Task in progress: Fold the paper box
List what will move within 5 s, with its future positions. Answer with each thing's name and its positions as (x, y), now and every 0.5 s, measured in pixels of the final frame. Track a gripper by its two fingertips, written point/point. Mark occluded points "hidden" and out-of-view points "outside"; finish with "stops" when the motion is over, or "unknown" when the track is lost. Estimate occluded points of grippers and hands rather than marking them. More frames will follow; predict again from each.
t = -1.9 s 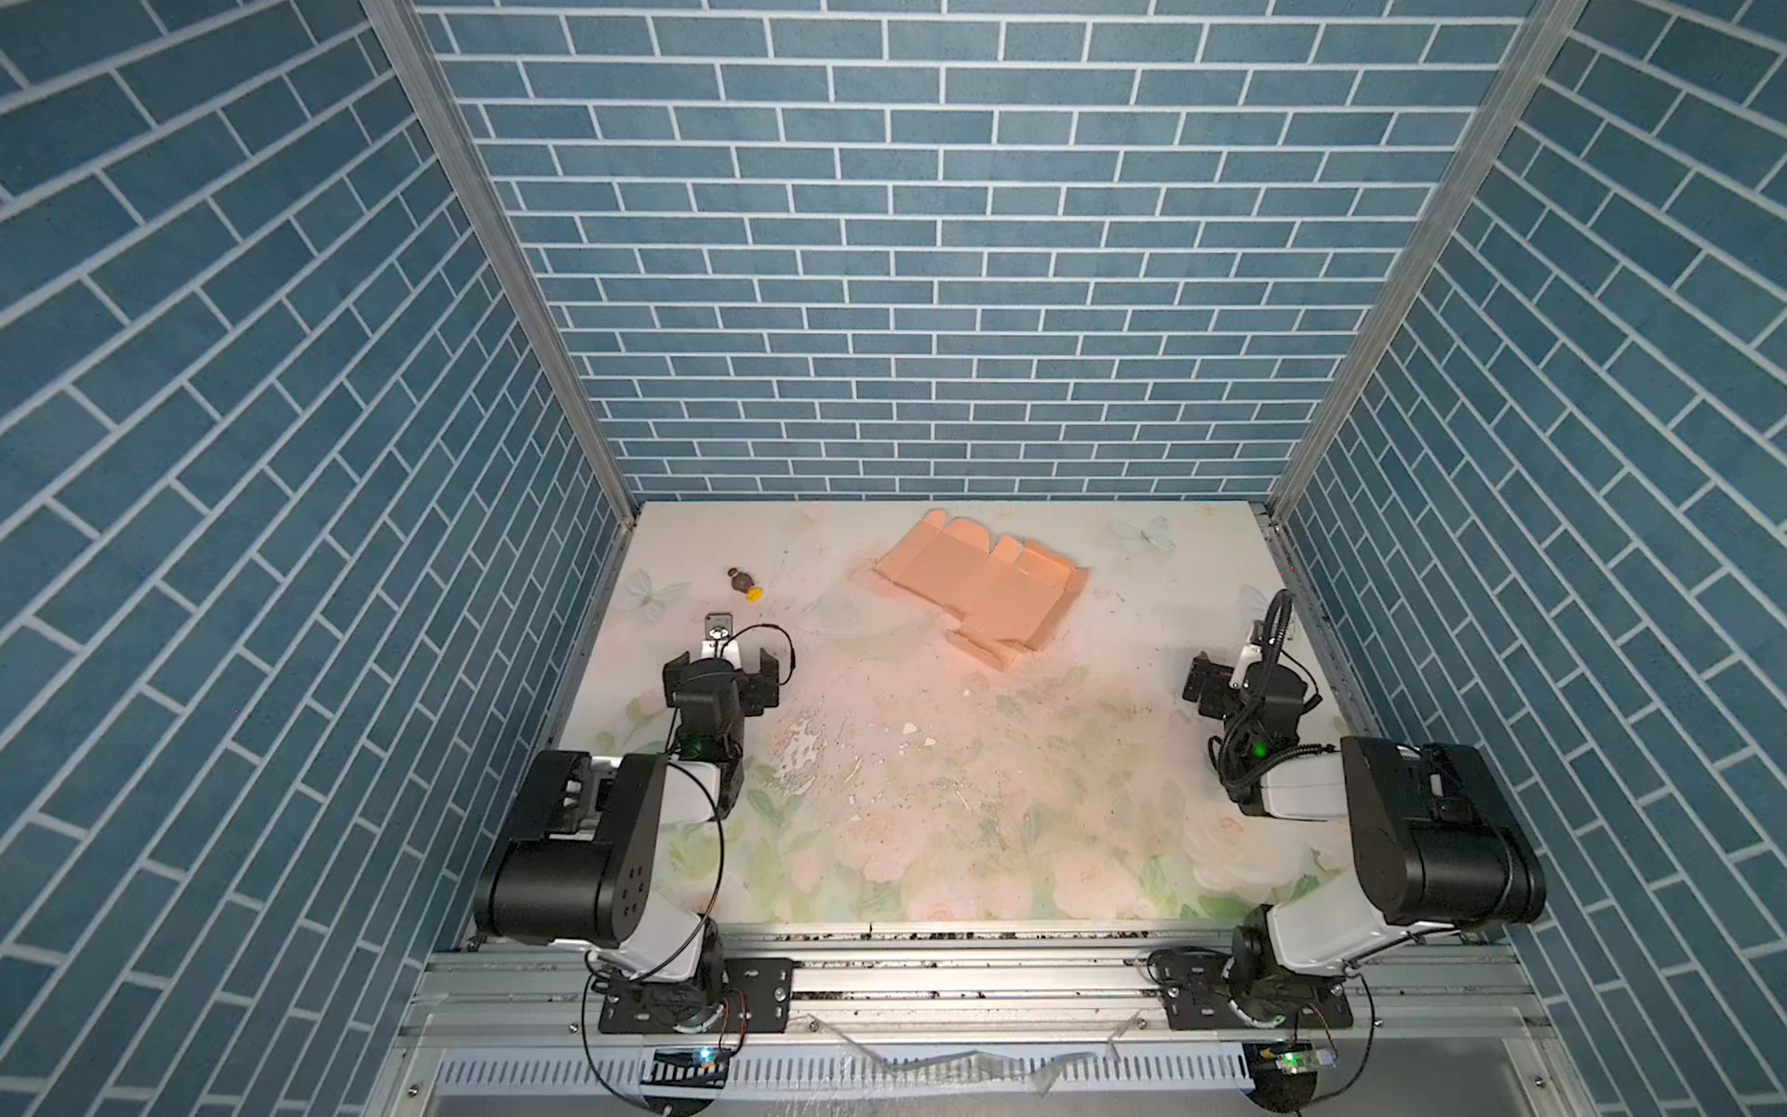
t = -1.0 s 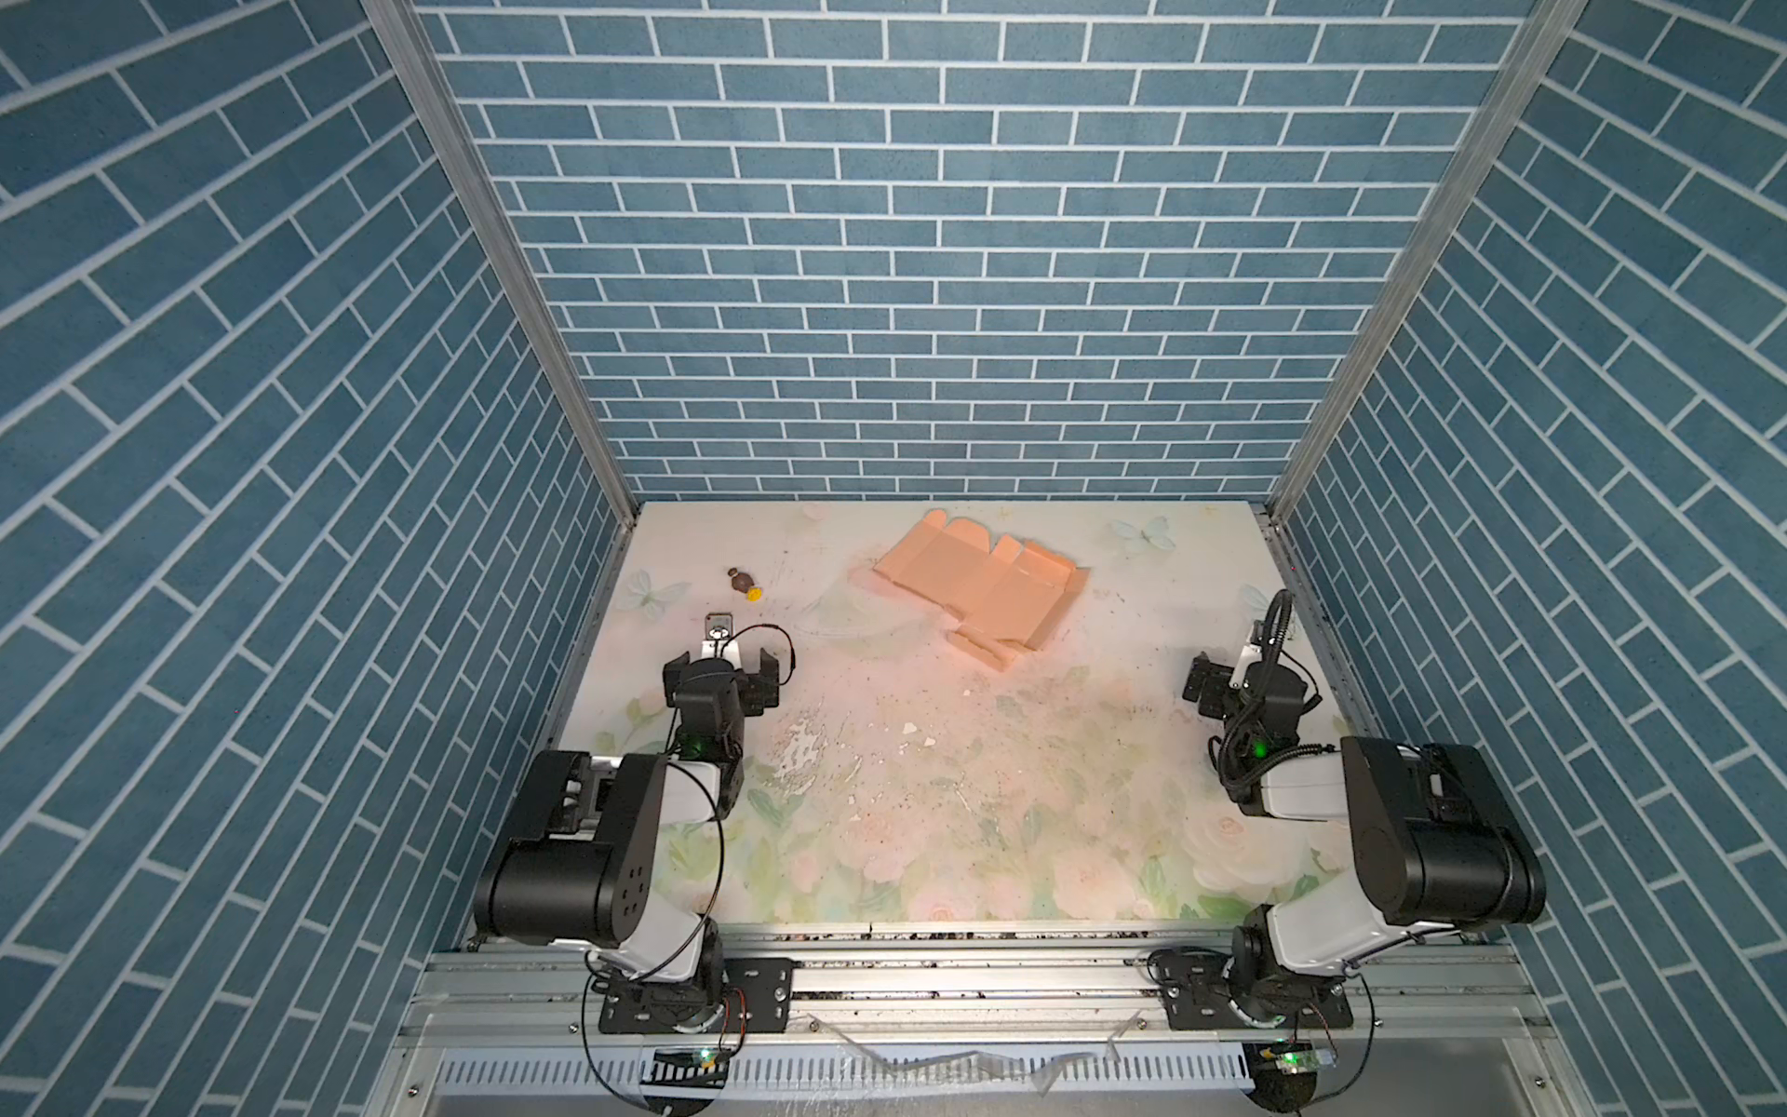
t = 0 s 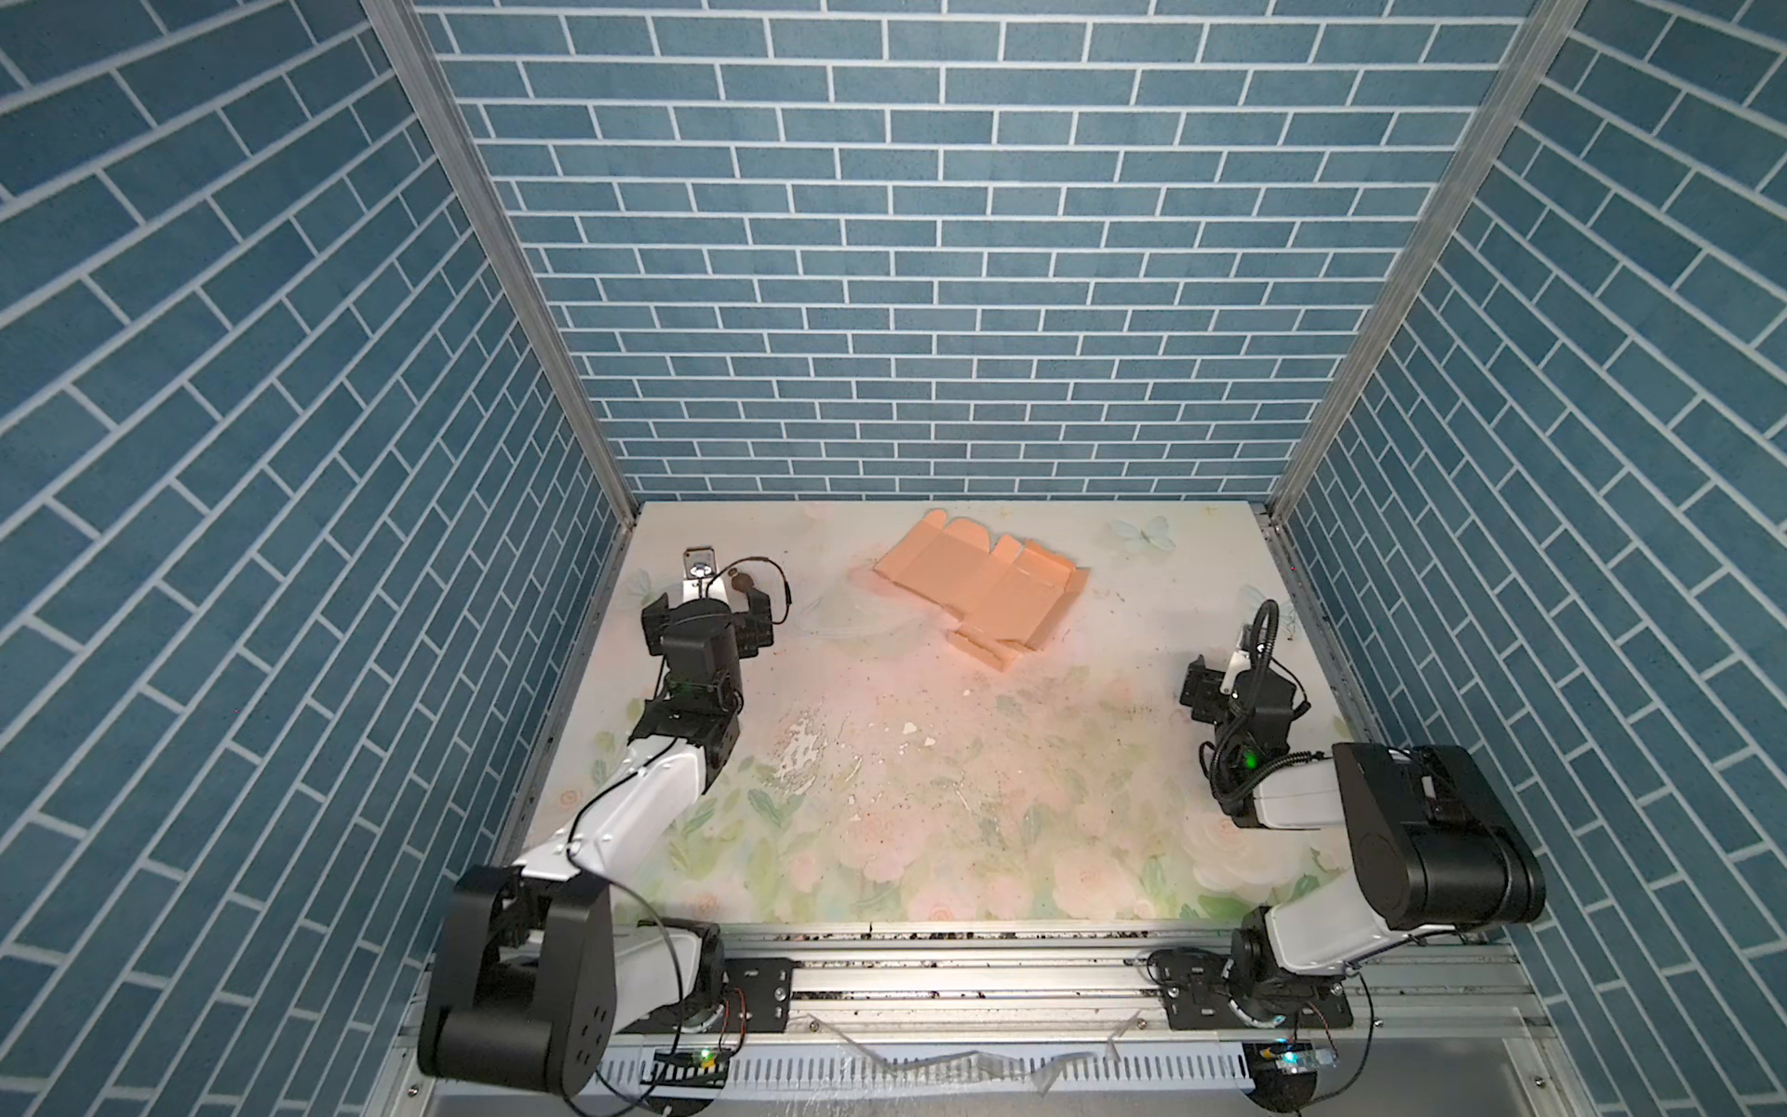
salmon paper box blank: (983, 584) (983, 584) (983, 584) (983, 584) (983, 584) (983, 584) (983, 584) (977, 578) (1036, 536) (1019, 598) (1039, 642)
robot's left gripper: (673, 596)/(748, 588) (748, 595)/(821, 601) (801, 593)/(870, 608) (823, 594)/(890, 609) (849, 606)/(914, 622) (869, 618)/(933, 641) (870, 617)/(934, 641) (869, 616)/(934, 640) (865, 609)/(931, 633) (867, 601)/(932, 628) (898, 618)/(954, 659)
robot's right gripper: (1203, 660)/(1264, 672) (1244, 613)/(1312, 630) (1254, 620)/(1325, 647) (1205, 612)/(1262, 643) (1084, 596)/(1122, 619) (1051, 612)/(1078, 637) (1047, 604)/(1054, 612) (1046, 579)/(1046, 579) (1069, 528)/(1069, 528) (1078, 575)/(1078, 575) (1097, 611)/(1098, 611)

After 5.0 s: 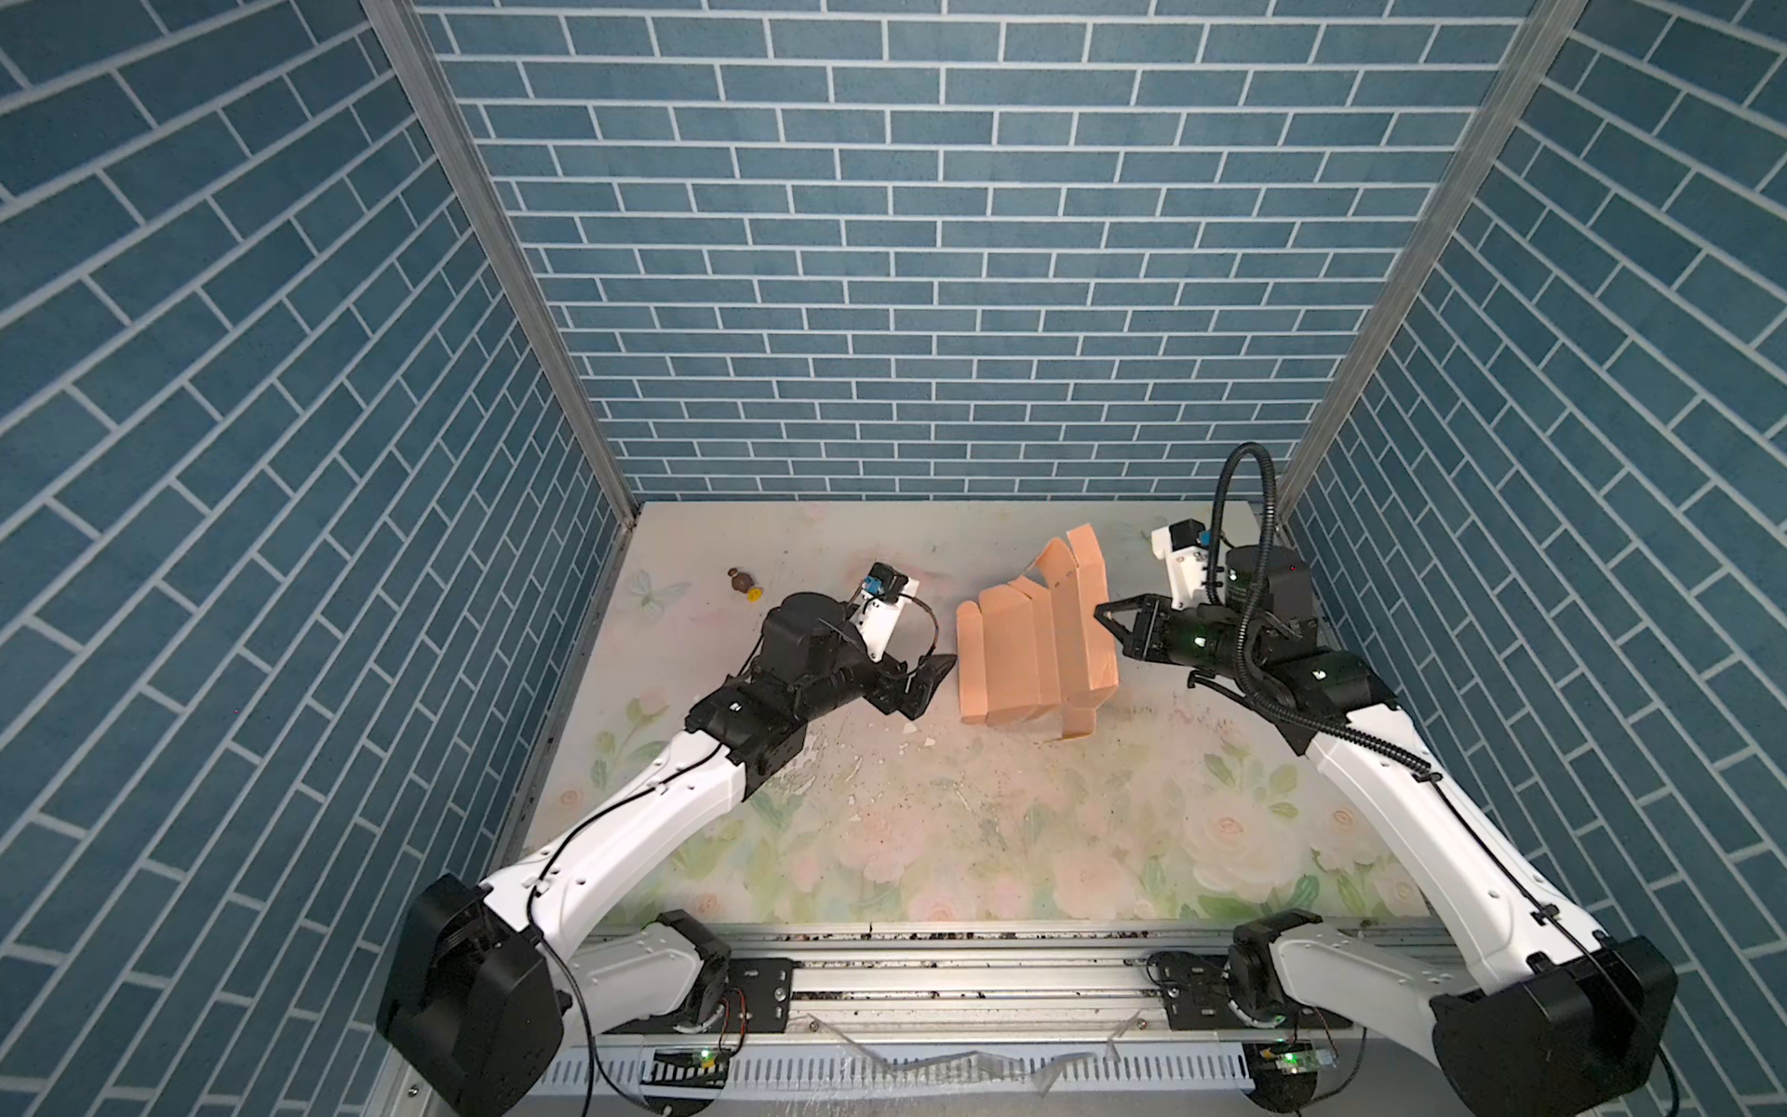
salmon paper box blank: (1039, 642) (1048, 656) (1048, 666) (1040, 667) (1035, 665) (1033, 665) (1013, 651) (986, 643) (971, 657) stops
robot's left gripper: (898, 618)/(954, 659) (961, 597)/(1008, 652) (990, 569)/(1030, 619) (1013, 565)/(1028, 584) (1024, 564)/(1028, 569) (1024, 569)/(1024, 570) (979, 556)/(980, 557) (909, 571)/(909, 571) (867, 595)/(893, 593) (859, 596)/(898, 592) (863, 617)/(923, 626)
robot's right gripper: (1097, 611)/(1098, 611) (1101, 630)/(1101, 630) (1105, 634)/(1105, 634) (1098, 631)/(1098, 631) (1094, 630)/(1095, 630) (1093, 629)/(1093, 629) (1095, 610)/(1131, 611) (1106, 610)/(1151, 616) (1085, 632)/(1131, 636) (1037, 677)/(1078, 677) (1024, 678)/(1051, 680)

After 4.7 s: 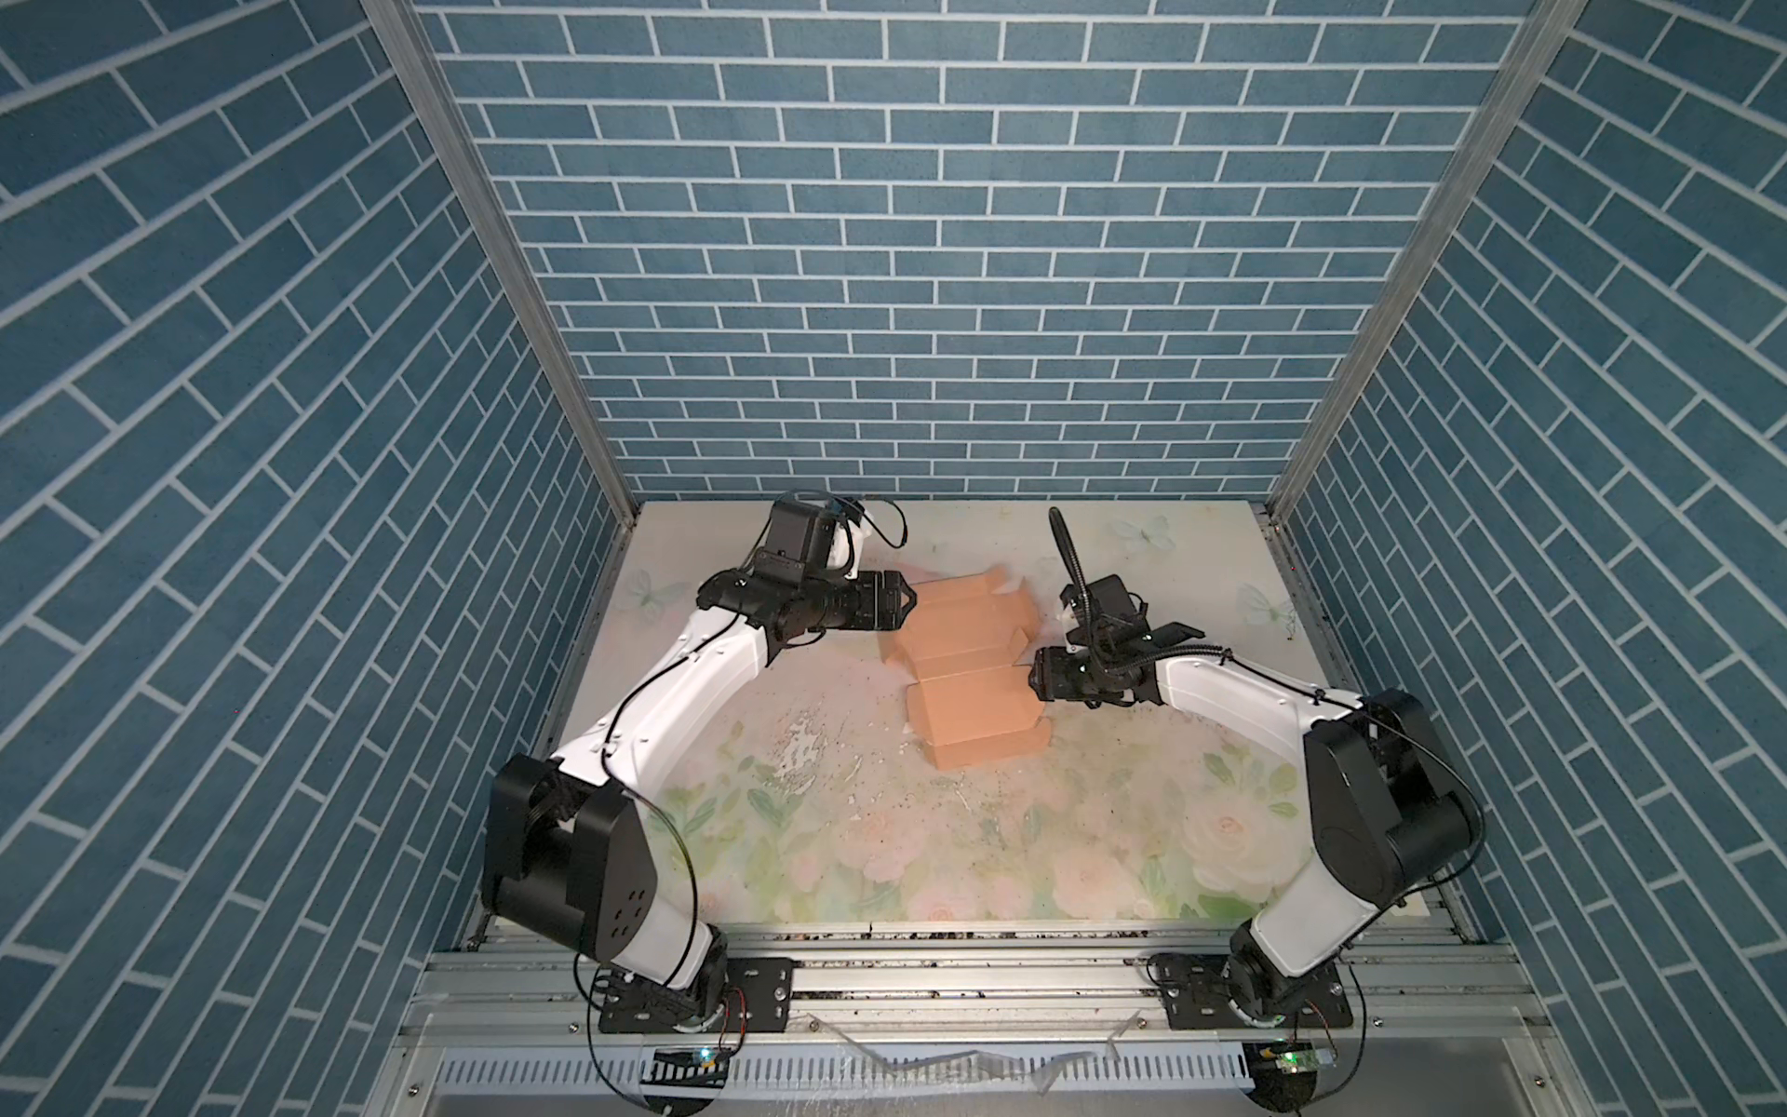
salmon paper box blank: (966, 665) (973, 672) (980, 679) (977, 704) (974, 727) (981, 730) (981, 734) (971, 728) stops
robot's left gripper: (865, 598)/(914, 599) (856, 613)/(918, 622) (833, 602)/(897, 607) (856, 619)/(916, 623) (920, 669)/(978, 675) (919, 682)/(975, 683) (872, 673)/(927, 667) (870, 668)/(926, 662) (917, 669)/(968, 660) (906, 679)/(957, 668) (879, 681)/(929, 667)
robot's right gripper: (1030, 681)/(1067, 681) (1021, 680)/(1044, 681) (1027, 691)/(1028, 691) (1037, 744)/(1038, 744) (1029, 758)/(1030, 759) (1036, 764)/(1037, 765) (1037, 767)/(1038, 767) (1028, 763)/(1029, 763) stops

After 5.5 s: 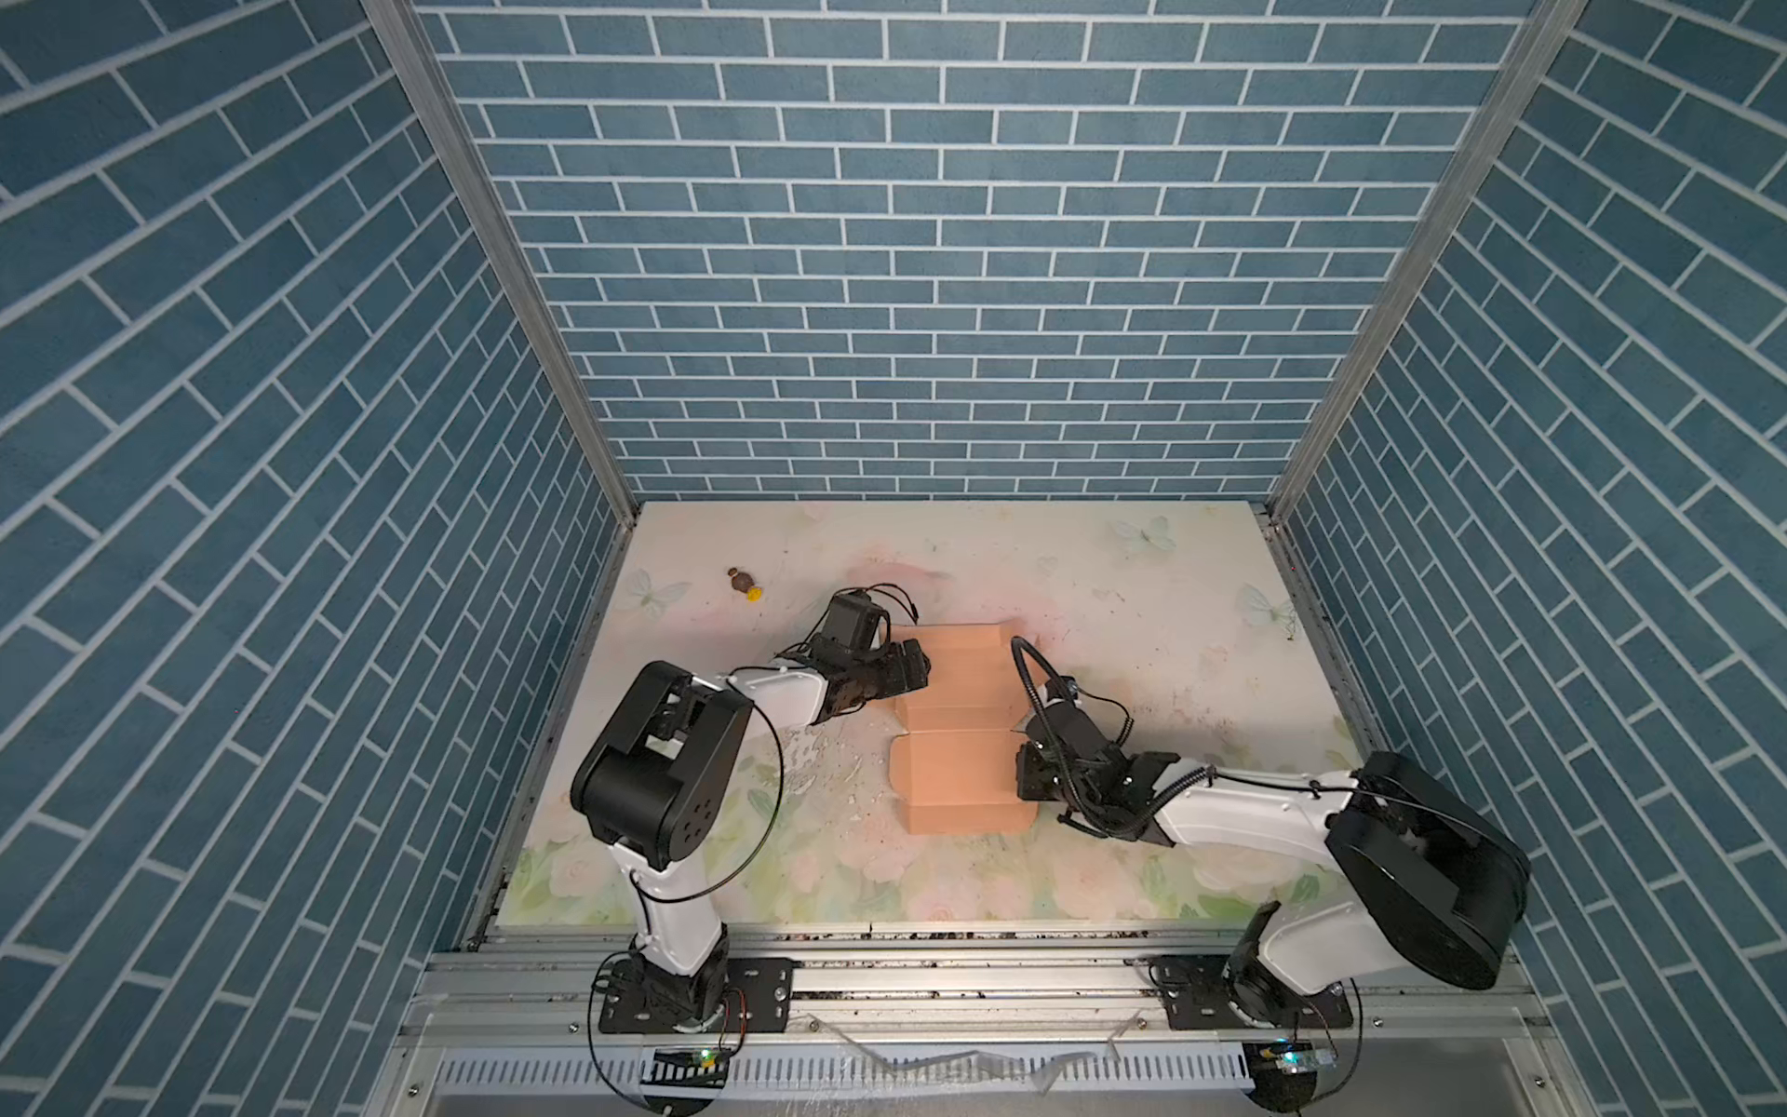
salmon paper box blank: (963, 723) (963, 723) (963, 723) (963, 723) (963, 723) (966, 724) (977, 735) (988, 754) stops
robot's left gripper: (877, 679)/(926, 665) (877, 679)/(926, 665) (877, 679)/(926, 665) (878, 678)/(926, 665) (877, 678)/(926, 665) (877, 678)/(926, 665) (875, 632)/(929, 613) (867, 621)/(923, 612) (894, 602)/(942, 621) (921, 629)/(952, 666) (932, 642)/(952, 669)
robot's right gripper: (1018, 759)/(1031, 759) (1063, 701)/(1098, 705) (1029, 660)/(1064, 660) (1008, 642)/(1038, 642) (995, 628)/(1014, 627) (1007, 626)/(1008, 626) (1031, 640)/(1032, 640) (1041, 658)/(1041, 657) (1037, 649)/(1037, 649) (1024, 657)/(1025, 656) (1021, 657)/(1022, 657)

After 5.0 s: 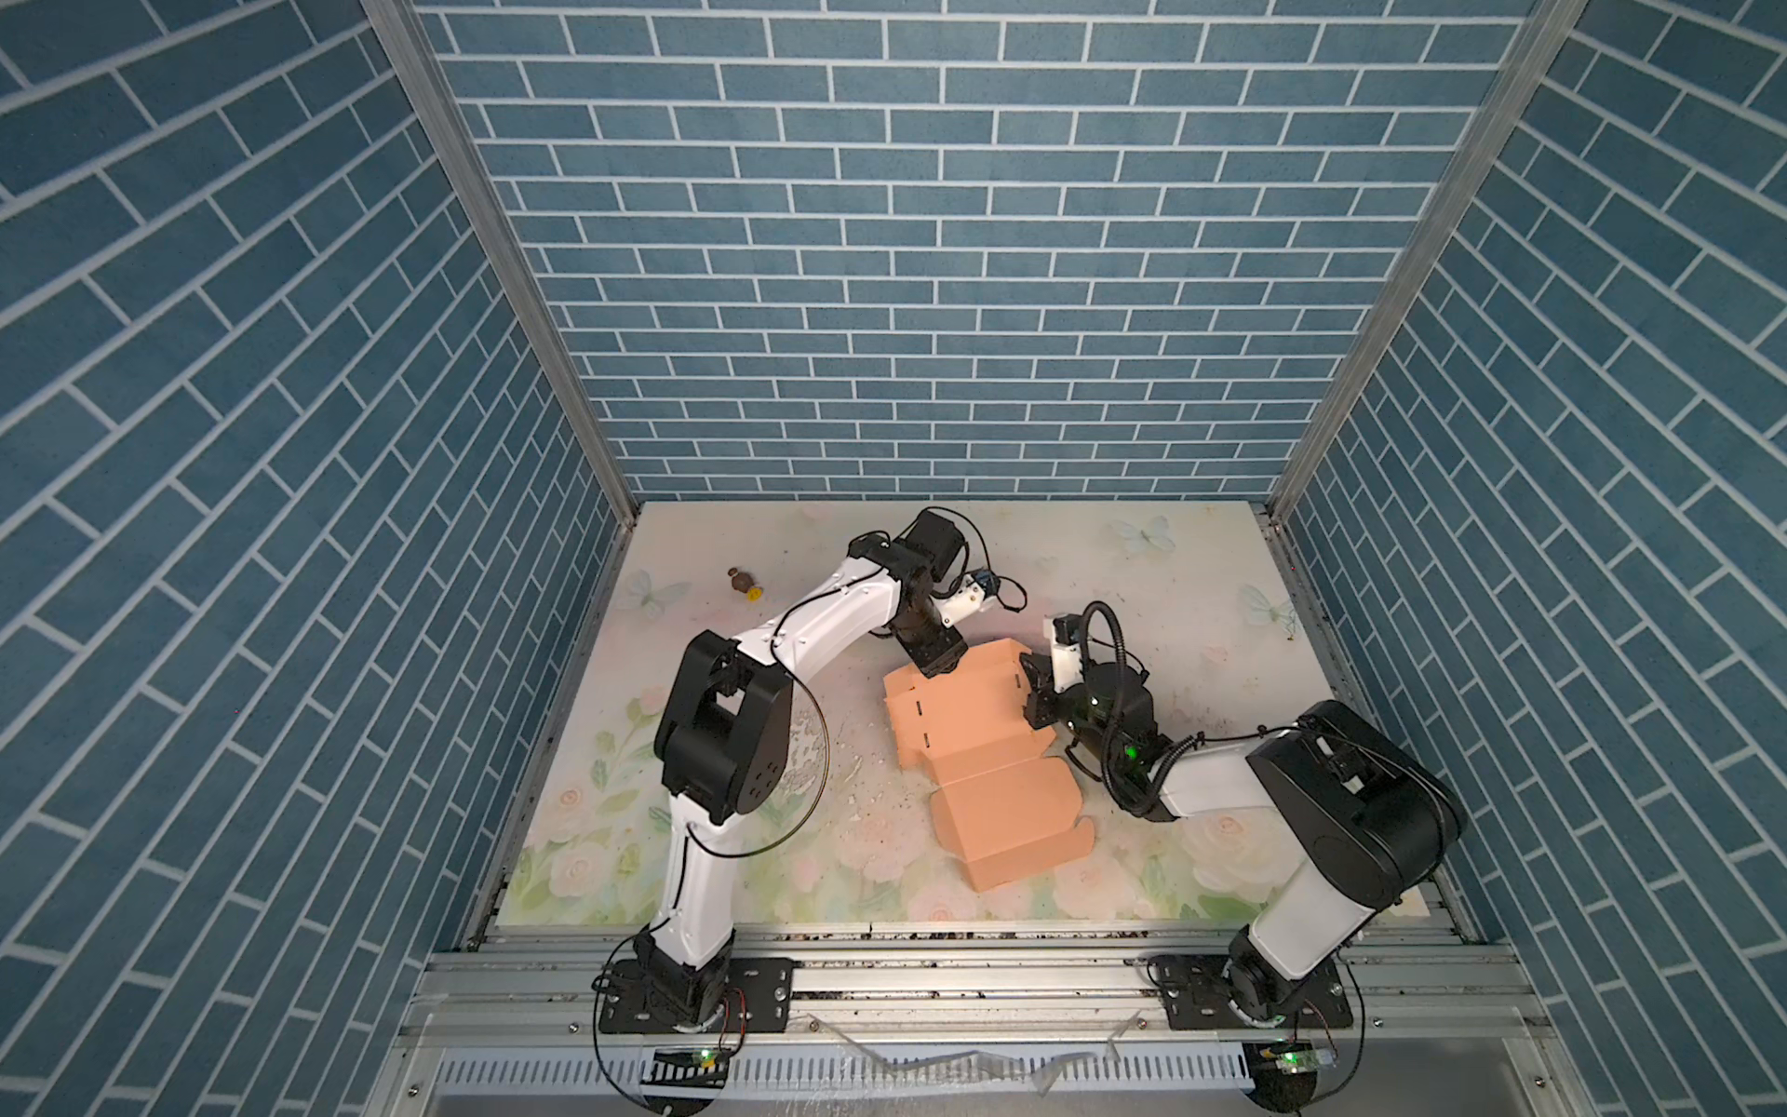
robot's left gripper: (932, 642)/(952, 669) (934, 650)/(951, 672) (931, 661)/(944, 677) (934, 666)/(940, 674) (929, 663)/(933, 669) (915, 658)/(924, 670) (890, 645)/(925, 670) (875, 642)/(916, 661) (880, 649)/(920, 667) (881, 649)/(920, 666) (896, 660)/(925, 673)
robot's right gripper: (1021, 657)/(1022, 657) (1021, 657)/(1022, 657) (1021, 656)/(1022, 656) (1022, 657)/(1023, 656) (1023, 649)/(1057, 639) (1075, 656)/(1112, 653) (1045, 661)/(1079, 655) (1021, 654)/(1047, 644) (1025, 660)/(1026, 659) (1029, 669)/(1030, 668) (1034, 655)/(1035, 655)

